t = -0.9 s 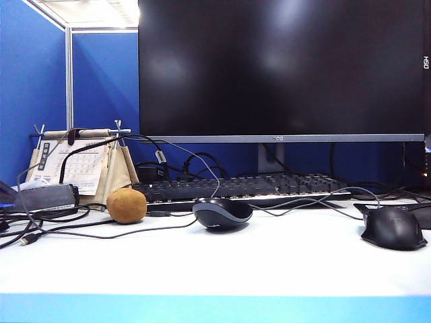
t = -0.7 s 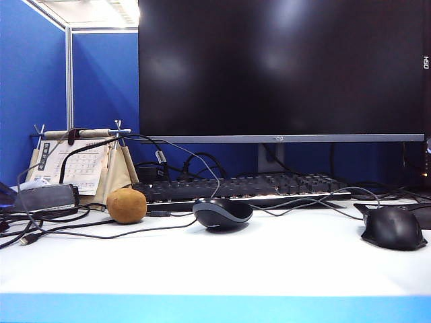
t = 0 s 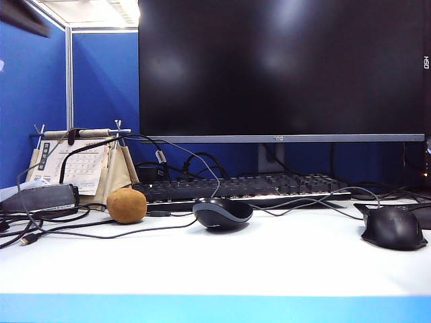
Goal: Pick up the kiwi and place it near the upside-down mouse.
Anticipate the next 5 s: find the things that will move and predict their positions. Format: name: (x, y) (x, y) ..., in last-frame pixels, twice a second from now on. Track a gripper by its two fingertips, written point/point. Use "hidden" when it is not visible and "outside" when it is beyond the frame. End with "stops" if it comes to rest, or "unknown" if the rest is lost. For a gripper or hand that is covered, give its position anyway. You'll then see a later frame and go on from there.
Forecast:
brown kiwi: (127, 206) (127, 206) (127, 206) (127, 206) (127, 206) (127, 206) (127, 206) (127, 206) (129, 203) (133, 187) (200, 145)
robot's left gripper: outside/(36, 33) (84, 103)/(132, 101) (136, 165)/(180, 151) (102, 188)/(153, 184) (96, 197)/(148, 193) (104, 215)/(155, 211) (110, 212)/(160, 207) (110, 215)/(160, 210) (120, 213)/(149, 211) (126, 199)/(153, 197) (178, 149)/(205, 147)
robot's right gripper: outside outside outside (430, 131)/outside (430, 130)/outside (430, 130)/outside (430, 130)/outside (428, 129)/outside (428, 129)/outside (428, 129)/outside (427, 105)/outside

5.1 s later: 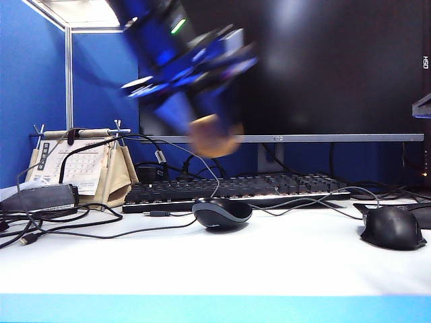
brown kiwi: (214, 136) (216, 174) (225, 230) (221, 229) (215, 231) stops
robot's left gripper: (201, 143)/(230, 140) (206, 178)/(233, 183) (220, 236)/(245, 249) (213, 231)/(245, 248) (199, 180)/(247, 197) outside (33, 36)/(42, 34) outside/(1, 119) outside outside outside
robot's right gripper: (427, 105)/outside (426, 111)/outside (427, 118)/outside (427, 120)/outside (427, 120)/outside outside outside outside outside outside outside

